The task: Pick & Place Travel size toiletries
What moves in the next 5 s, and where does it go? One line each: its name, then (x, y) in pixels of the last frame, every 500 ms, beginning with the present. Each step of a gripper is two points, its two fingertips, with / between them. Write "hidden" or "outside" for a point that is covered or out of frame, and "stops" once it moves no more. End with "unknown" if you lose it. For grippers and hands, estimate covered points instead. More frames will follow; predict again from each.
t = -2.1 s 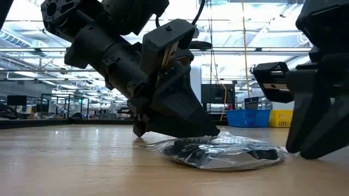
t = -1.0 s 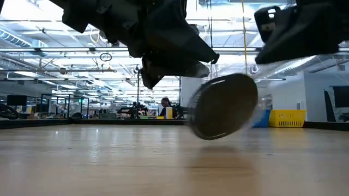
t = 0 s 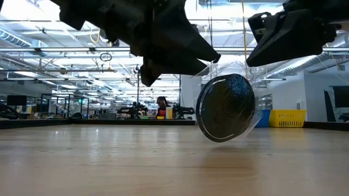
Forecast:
black eye mask in clear wrapper: (227, 107) (225, 107) (222, 106) (210, 99) (177, 78) (68, 15) hidden hidden hidden hidden hidden
robot's left gripper: (210, 72)/(216, 60) (211, 72)/(217, 59) (213, 93)/(221, 83) (207, 108)/(208, 107) (182, 76)/(182, 76) (65, 17)/(64, 15) outside outside stops
robot's right gripper: (250, 64)/(250, 64) (245, 66)/(245, 66) (241, 66)/(241, 66) (242, 66)/(242, 66) (240, 66)/(236, 65) (242, 67)/(235, 66) (243, 68)/(236, 67) stops

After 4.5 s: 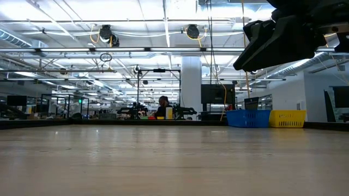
robot's left gripper: outside outside outside outside outside (130, 21)/outside (182, 47)/(184, 7) (187, 48)/(188, 11) (190, 44)/(191, 7) stops
robot's right gripper: (244, 69)/(237, 68) (244, 69)/(236, 68) (244, 69)/(237, 68) (256, 67)/(246, 68) (304, 66)/(283, 70) outside/(328, 81) outside outside outside outside outside

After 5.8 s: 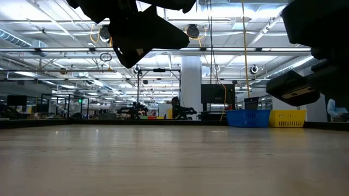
black eye mask in clear wrapper: hidden (345, 145) (345, 149) (345, 149) (346, 150) (345, 151) (338, 137) (266, 83) (244, 71) (240, 72) (235, 72)
robot's left gripper: (190, 43)/(190, 7) (192, 44)/(194, 11) (196, 42)/(199, 8) (196, 41)/(199, 7) (196, 41)/(199, 7) (196, 41)/(199, 7) (197, 41)/(199, 7) (202, 34)/outside (214, 41)/(223, 14) (216, 46)/(226, 24) (213, 46)/(223, 24)
robot's right gripper: outside (327, 97)/(327, 97) outside/(346, 118) outside/(325, 135) outside/(335, 153) outside (341, 139)/(341, 139) (262, 77)/(262, 77) (234, 46)/(234, 46) (233, 50)/(233, 50) (232, 50)/(232, 50)

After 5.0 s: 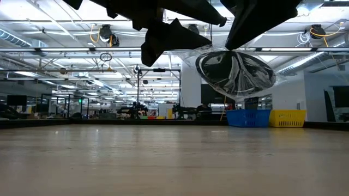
black eye mask in clear wrapper: (235, 72) (221, 44) (219, 41) hidden hidden hidden hidden hidden hidden hidden hidden
robot's left gripper: (213, 46)/(223, 24) (212, 48)/(221, 27) (216, 41)/(217, 38) (173, 39)/(174, 37) outside outside outside outside outside outside (72, 7)/(73, 2)
robot's right gripper: (232, 50)/(232, 50) (220, 21)/(220, 21) (220, 19)/(220, 19) (226, 24)/(222, 24) (233, 31)/(227, 32) (233, 32)/(227, 32) (233, 31)/(227, 32) (233, 31)/(227, 32) (233, 31)/(227, 32) (222, 21)/(217, 22) outside

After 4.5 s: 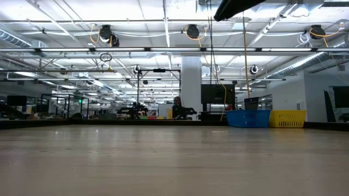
robot's left gripper: outside (72, 7)/(73, 2) outside (108, 12)/(107, 7) (92, 37)/(91, 32) (87, 58)/(85, 54) stops
robot's right gripper: (222, 21)/(217, 22) outside (262, 2)/(259, 7) (269, 15)/(266, 19) (275, 26)/(272, 30) (281, 36)/(276, 40) (282, 49)/(277, 52) (282, 40)/(276, 45) (279, 32)/(274, 37) (275, 31)/(272, 36) (275, 31)/(272, 36)

